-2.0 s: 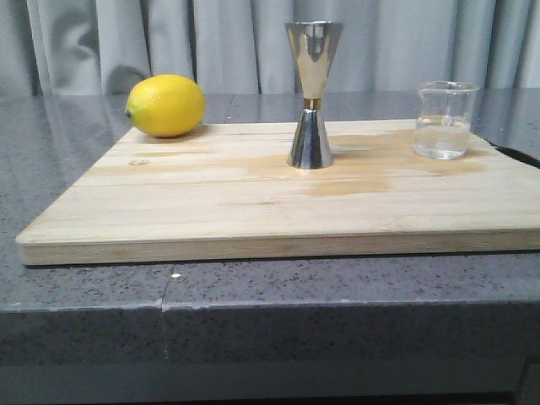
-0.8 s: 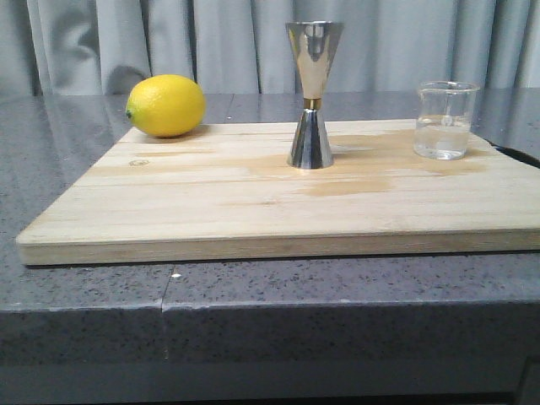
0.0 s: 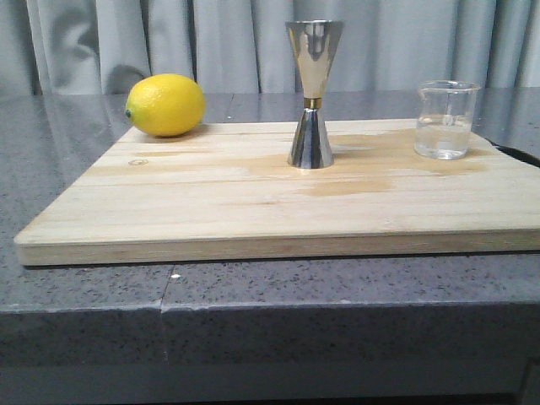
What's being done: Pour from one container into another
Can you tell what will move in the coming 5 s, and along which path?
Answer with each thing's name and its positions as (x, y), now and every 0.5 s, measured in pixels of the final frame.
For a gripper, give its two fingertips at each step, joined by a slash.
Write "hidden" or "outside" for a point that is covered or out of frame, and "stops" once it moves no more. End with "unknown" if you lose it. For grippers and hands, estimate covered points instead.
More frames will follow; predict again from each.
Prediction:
robot's left gripper: outside outside outside outside (98, 44)/(117, 42) (231, 62)/(253, 66) (289, 101)/(313, 108) (322, 104)/(347, 112) (340, 115)/(365, 124) (346, 118)/(358, 122) (357, 111)/(365, 114)

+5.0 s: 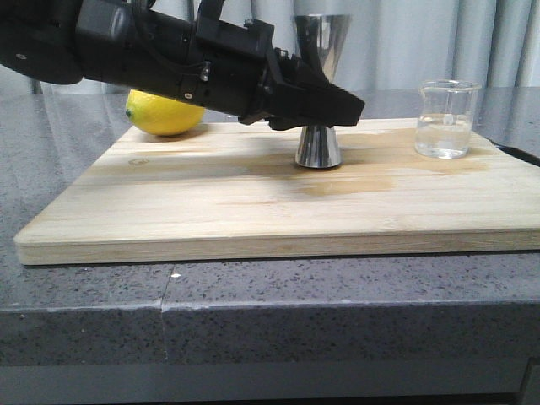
steel double-cone jigger: (321, 90) (324, 17) (293, 4) (292, 2) (292, 3) (293, 5) (298, 18) (307, 39) (328, 48) (339, 49) (339, 49)
robot's left gripper: (357, 111)/(365, 114) (362, 25)/(371, 23) outside outside outside outside (340, 5)/(348, 1) (348, 57)/(355, 54) (388, 68)/(395, 65) stops
robot's right gripper: outside (529, 106)/outside (457, 127)/(529, 121) (419, 125)/(484, 120) (395, 132)/(453, 129) (407, 131)/(441, 130) (415, 65)/(449, 58) outside outside outside outside

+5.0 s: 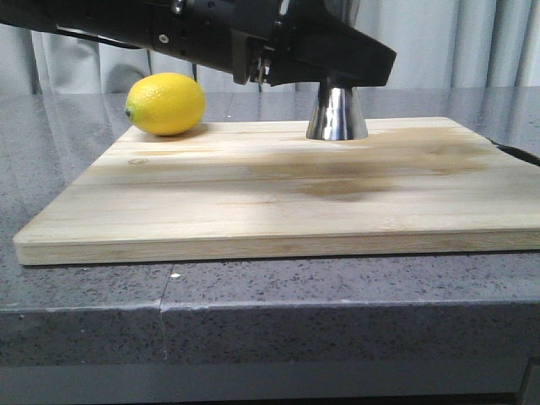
robot's left gripper: (391, 68)/(398, 66) (392, 69)/(399, 66) (392, 69)/(399, 66) (393, 68)/(400, 65) (393, 69)/(400, 66) (403, 70)/(409, 67) stops

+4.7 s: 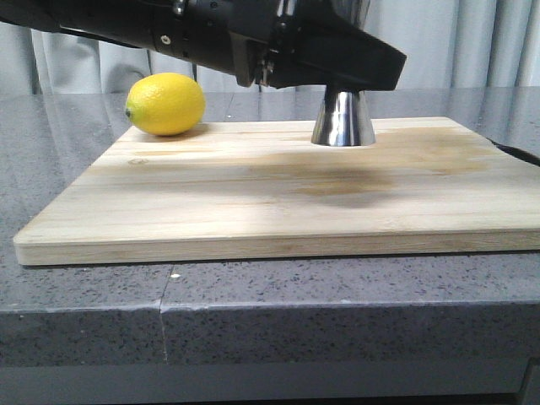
steel double-cone jigger: (345, 51) (334, 53) (327, 53) (327, 53) (316, 52) (287, 49) (258, 45) (249, 73) (247, 93) stops
small clear glass beaker: hidden hidden (413, 86) (405, 110) stops
robot's left gripper: (402, 71)/(409, 68) (399, 75)/(406, 73) (379, 75)/(385, 73) (379, 75)/(385, 73) (379, 75)/(385, 73) (369, 74)/(374, 72) (306, 65)/(310, 65) (286, 83)/(289, 85) (286, 114)/(289, 117) stops
robot's right gripper: outside (407, 35)/(437, 26) (375, 107)/(401, 101) (371, 123)/(397, 117) (365, 123)/(401, 115) (354, 89)/(394, 79) outside outside stops

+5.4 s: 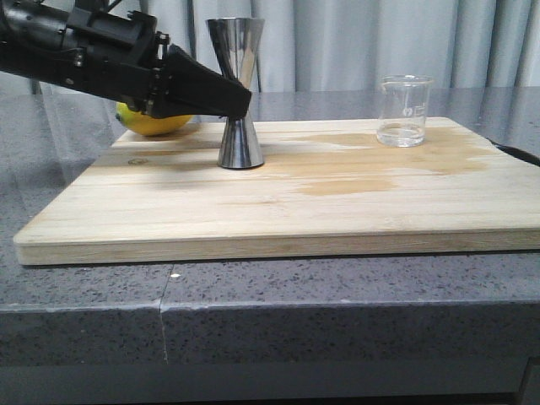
robot's left gripper: (247, 104)/(250, 106) (234, 119)/(236, 124) (228, 104)/(229, 108) (196, 63)/(196, 66) outside outside stops

